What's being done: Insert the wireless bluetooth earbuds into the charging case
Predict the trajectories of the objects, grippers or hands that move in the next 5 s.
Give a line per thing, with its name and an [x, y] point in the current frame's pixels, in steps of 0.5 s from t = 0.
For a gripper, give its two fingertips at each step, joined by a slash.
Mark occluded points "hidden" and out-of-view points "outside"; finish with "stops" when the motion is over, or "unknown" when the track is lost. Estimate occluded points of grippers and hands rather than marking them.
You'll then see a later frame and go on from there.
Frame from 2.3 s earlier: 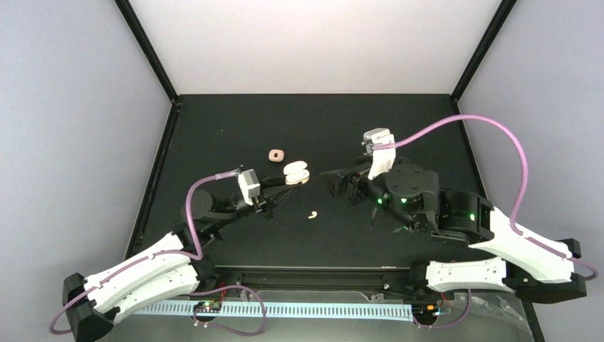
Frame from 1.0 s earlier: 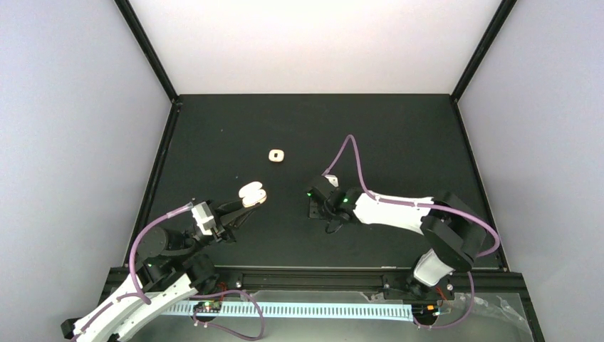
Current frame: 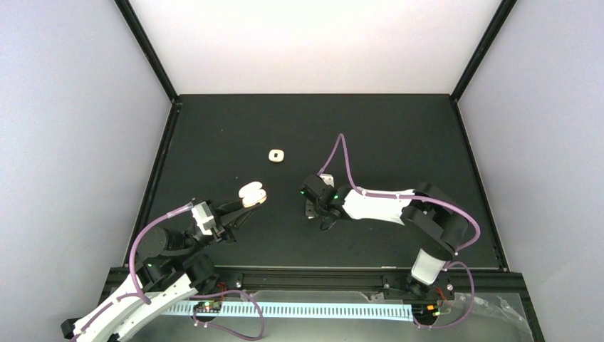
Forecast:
white earbud: [312, 215] [313, 216] [308, 201] [295, 169] [291, 162] [291, 162] [291, 162] [291, 162] [291, 163] [294, 166] [313, 181]
right gripper: [307, 215]/[317, 217] [308, 216]/[318, 217] [309, 216]/[318, 217] [309, 213]/[316, 214] [298, 192]/[308, 195] [277, 155]/[288, 166] [279, 156]/[289, 168] [280, 161]/[290, 170] [281, 163]/[291, 171] [285, 167]/[295, 174] [305, 183]/[314, 189]

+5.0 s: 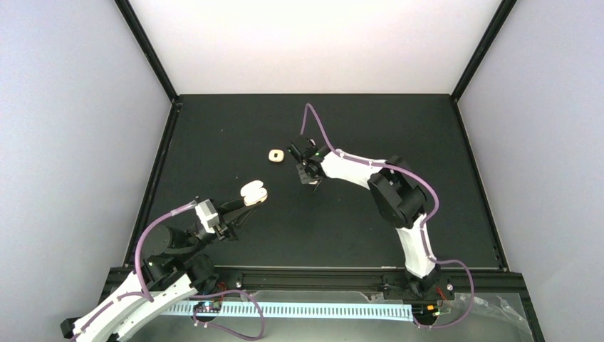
white earbud: [313, 181] [322, 194] [328, 204] stops
right gripper: [305, 183]/[314, 189] [315, 197]/[326, 201] [323, 206]/[335, 210] [325, 205]/[339, 214] [322, 201]/[333, 214] [320, 202]/[330, 214] [318, 202]/[328, 213] [315, 202]/[325, 212] stops

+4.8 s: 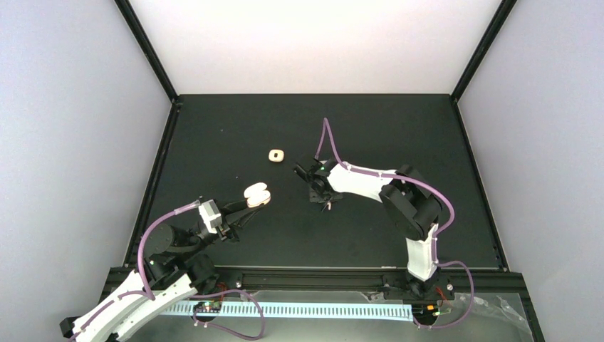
white charging case: [257, 195] [257, 195] [257, 195] [259, 195] [287, 176] [312, 159] [321, 151] [316, 150] [313, 152] stops
white earbud: [328, 205] [327, 206] [327, 206] [334, 196] [353, 156] [360, 137] [347, 137] [328, 140] [325, 144] stops
left gripper: [258, 198]/[264, 205] [258, 198]/[264, 205] [258, 198]/[264, 205] [260, 198]/[266, 205] [288, 181]/[294, 187] [312, 164]/[318, 170] [321, 157]/[327, 162] [317, 156]/[322, 163] [314, 157]/[320, 163] stops
right gripper: [314, 201]/[323, 210] [321, 202]/[327, 208] [323, 203]/[328, 207] [330, 194]/[336, 200] [351, 158]/[355, 156] [357, 142]/[361, 136] [344, 142]/[348, 137] [324, 146]/[329, 140] [322, 150]/[326, 144] stops

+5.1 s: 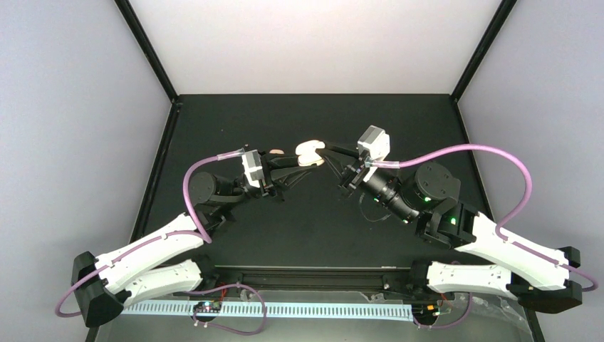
white earbud: [320, 146] [319, 148] [319, 149] [319, 150] [319, 150] [320, 152] [318, 154] [318, 154] stops
right gripper: [316, 151]/[322, 145] [316, 152]/[321, 147] [315, 153]/[321, 148] [315, 154]/[321, 149] [316, 154]/[321, 149] [316, 156]/[322, 150] [316, 159]/[323, 151] [316, 159]/[323, 151] [317, 159]/[324, 151] [321, 158]/[329, 149] [331, 155]/[340, 143]

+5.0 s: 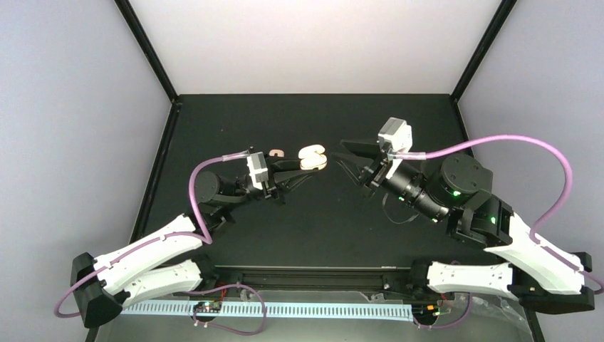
white charging case: [312, 158] [313, 158] [312, 158] [311, 159] [310, 159] [309, 159] [307, 162] [306, 165] [306, 168] [305, 169] [310, 187]
white earbud: [320, 159] [320, 159] [319, 159] hidden [316, 162] [316, 162] [314, 165] [313, 168] [312, 171] [311, 172] [317, 190]
left gripper: [313, 163]/[319, 170] [313, 164]/[319, 170] [312, 164]/[318, 171] [311, 164]/[317, 171] [311, 165]/[316, 172] [310, 166]/[316, 172] [308, 169]/[314, 174] [306, 172]/[313, 178] [306, 174]/[312, 180] [305, 175]/[311, 181] [309, 188]/[312, 199]
right gripper: [331, 155]/[341, 143] [315, 167]/[336, 143] [312, 162]/[339, 138] [311, 157]/[341, 135] [319, 157]/[347, 135] [320, 155]/[350, 133] [318, 156]/[348, 134] [319, 155]/[348, 132] [313, 160]/[339, 135] [312, 164]/[338, 137] [313, 152]/[344, 126]

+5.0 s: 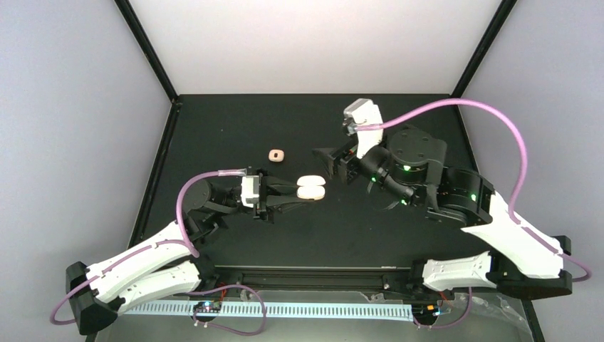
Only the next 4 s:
white charging case: [311, 188] [311, 195] [314, 193] [331, 177] [333, 167] [322, 161] [321, 164] stops
left gripper: [310, 189]/[312, 200] [311, 196]/[314, 207] [313, 189]/[316, 200] [333, 172]/[333, 184] [334, 161]/[333, 173] [323, 154]/[321, 166] [325, 158]/[319, 167] [322, 157]/[317, 168] [311, 151]/[314, 168]
right gripper: [313, 151]/[344, 125] [306, 175]/[326, 143] [311, 178]/[333, 146] [336, 174]/[360, 151] [347, 180]/[374, 160] [347, 194]/[376, 173] stops

